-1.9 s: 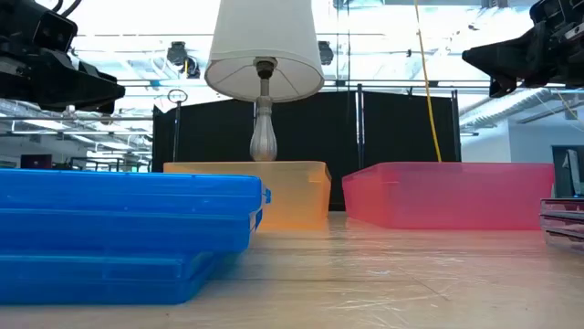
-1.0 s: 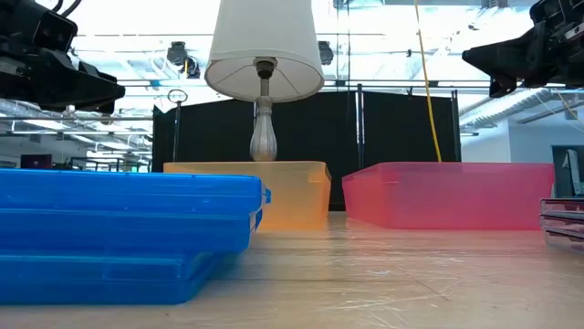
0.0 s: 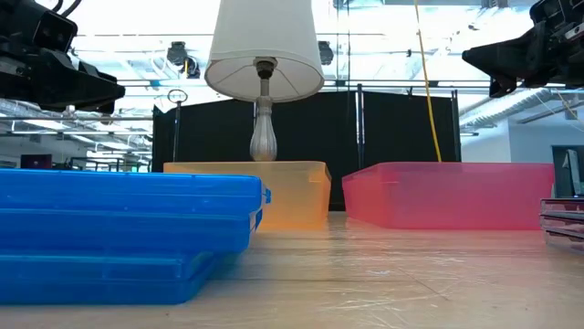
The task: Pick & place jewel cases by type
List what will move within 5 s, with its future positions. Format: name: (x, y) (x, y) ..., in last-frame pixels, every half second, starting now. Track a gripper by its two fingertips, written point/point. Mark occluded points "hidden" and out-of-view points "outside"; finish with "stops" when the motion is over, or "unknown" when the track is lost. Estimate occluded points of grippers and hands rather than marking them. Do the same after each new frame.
left gripper: (124, 90)/(109, 112) (124, 90)/(109, 112) (124, 90)/(109, 112) (124, 90)/(109, 112) (124, 90)/(109, 112) (130, 81)/(108, 116) (141, 66)/(105, 122) outside outside outside outside

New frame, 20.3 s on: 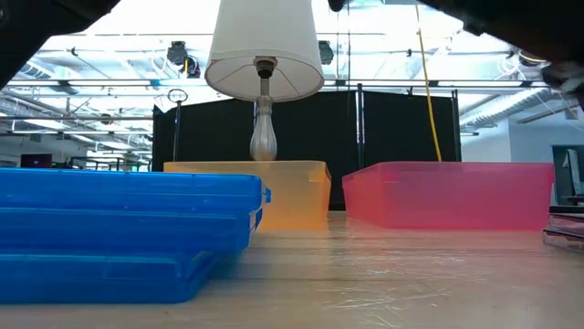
clear jewel case with dark edge: (568, 223) (568, 223) (568, 223) (570, 222) (577, 220) (577, 207) (576, 211) (575, 216) (575, 221) stops

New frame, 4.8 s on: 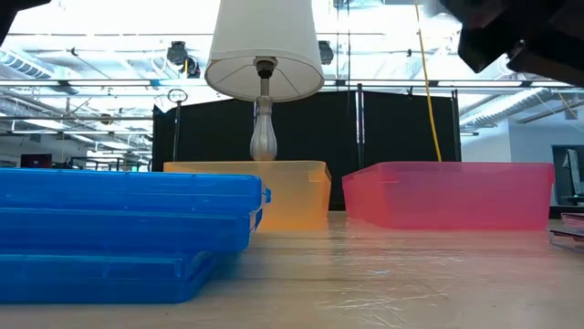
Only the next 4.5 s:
clear jewel case: (440, 5) (411, 27) (415, 86) (421, 129) (428, 151) (425, 173) (431, 200) (438, 212) stops
right gripper: outside (415, 27)/(433, 32) (415, 70)/(435, 75) (417, 103)/(438, 107) (420, 121)/(442, 123) (412, 125)/(454, 131) (406, 123)/(461, 133) (412, 112)/(464, 122) outside outside

